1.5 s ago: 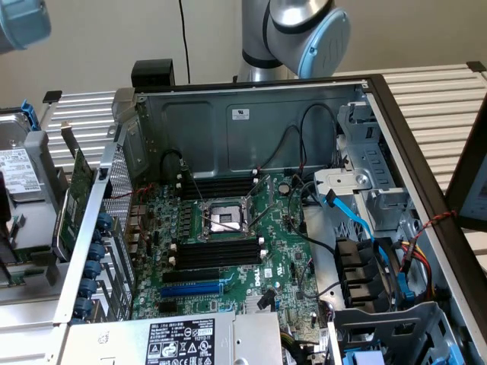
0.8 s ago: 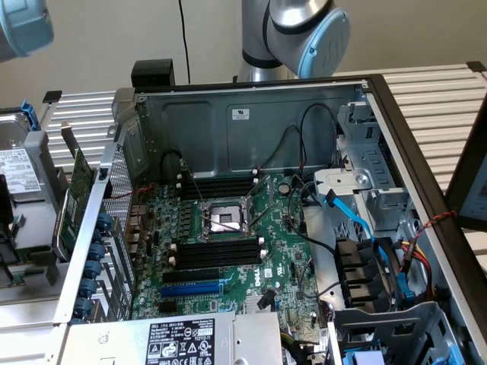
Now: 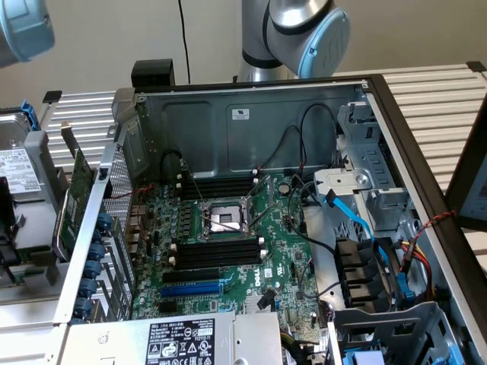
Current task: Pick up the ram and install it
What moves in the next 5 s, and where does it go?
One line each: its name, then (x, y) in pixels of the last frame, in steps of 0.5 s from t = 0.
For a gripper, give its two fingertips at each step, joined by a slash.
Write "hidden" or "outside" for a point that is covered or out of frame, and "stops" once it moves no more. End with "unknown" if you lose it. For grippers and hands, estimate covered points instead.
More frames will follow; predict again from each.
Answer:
green RAM stick: (6, 278) (6, 278) (6, 278) (6, 278) (6, 278) (5, 267) (4, 257) (3, 246) (2, 235) (2, 225) (2, 215)
black two-finger gripper: (14, 284)/(18, 266) (14, 283)/(18, 269) (15, 283)/(18, 272) (15, 282)/(18, 275) (16, 282)/(17, 278) outside outside outside outside outside outside

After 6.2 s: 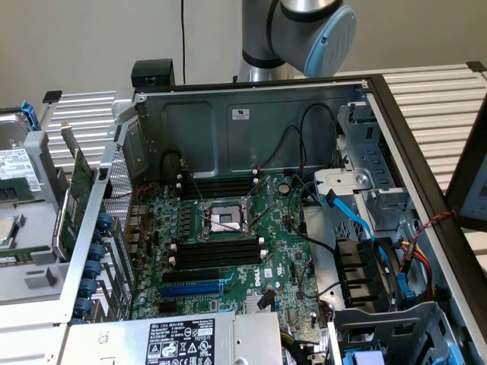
green RAM stick: (2, 192) (2, 181) (2, 176) (2, 175) (7, 170) (14, 164) (27, 160) (40, 151) (55, 142) (74, 140) (94, 138)
black two-finger gripper: outside outside outside (5, 179)/(6, 174) (16, 173)/(17, 168) (26, 167)/(28, 162) (40, 163)/(41, 158) (54, 153)/(56, 149) (69, 144)/(71, 139) (90, 142)/(91, 137) (110, 140)/(110, 135)

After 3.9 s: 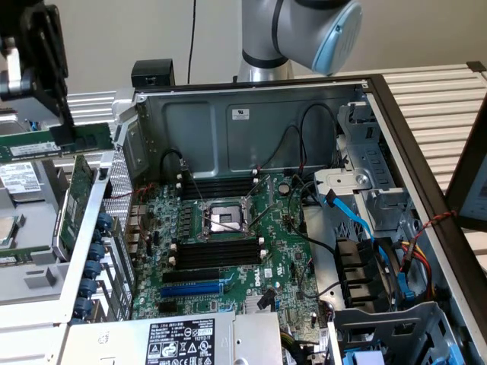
green RAM stick: (51, 143) (70, 141) (90, 138) (106, 137) (122, 135) (138, 134) (152, 132) (164, 130) (177, 128) (190, 126) (195, 124)
black two-finger gripper: (65, 144)/(67, 140) (86, 142)/(87, 138) (106, 140)/(106, 136) (122, 139)/(123, 135) (138, 138)/(139, 134) (154, 137)/(155, 133) (168, 135)/(168, 130) (180, 132)/(181, 128) (193, 130)/(193, 125) (206, 127)/(206, 123) (211, 126)/(211, 121)

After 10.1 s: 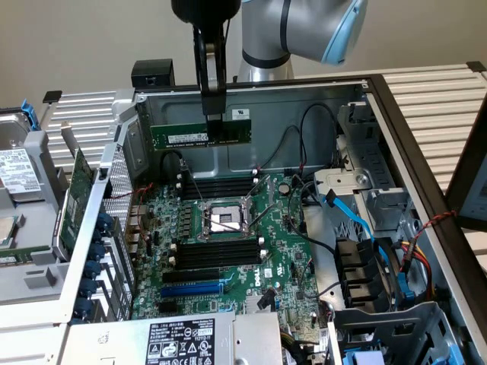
green RAM stick: (202, 135) (202, 142) (203, 148) (206, 155) (209, 162) (210, 168) (210, 174) (210, 180) (211, 185) (212, 190) (212, 194)
black two-finger gripper: (215, 138)/(215, 134) (216, 145)/(216, 141) (217, 152)/(217, 148) (219, 158)/(219, 154) (222, 165)/(222, 160) (223, 171)/(223, 166) (223, 177)/(223, 172) (223, 182)/(223, 178) (224, 188)/(224, 183) (225, 193)/(225, 188) (225, 198)/(225, 193)

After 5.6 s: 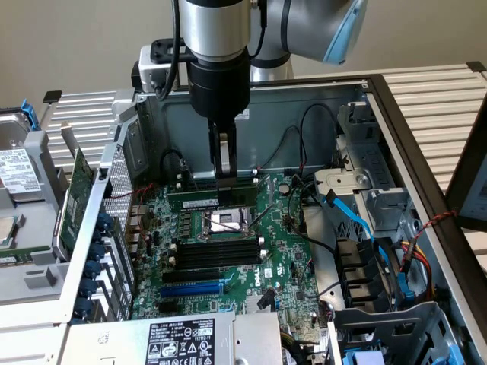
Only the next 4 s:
green RAM stick: (212, 200) (213, 205) (214, 208) (215, 211) (216, 215) (216, 219) (216, 221) stops
black two-finger gripper: (225, 204)/(225, 199) (225, 208)/(225, 204) (226, 212)/(226, 207) (227, 215)/(227, 211) (228, 219)/(228, 214) (228, 223)/(228, 218) (229, 225)/(229, 220) (229, 227)/(229, 222) (229, 229)/(229, 224)

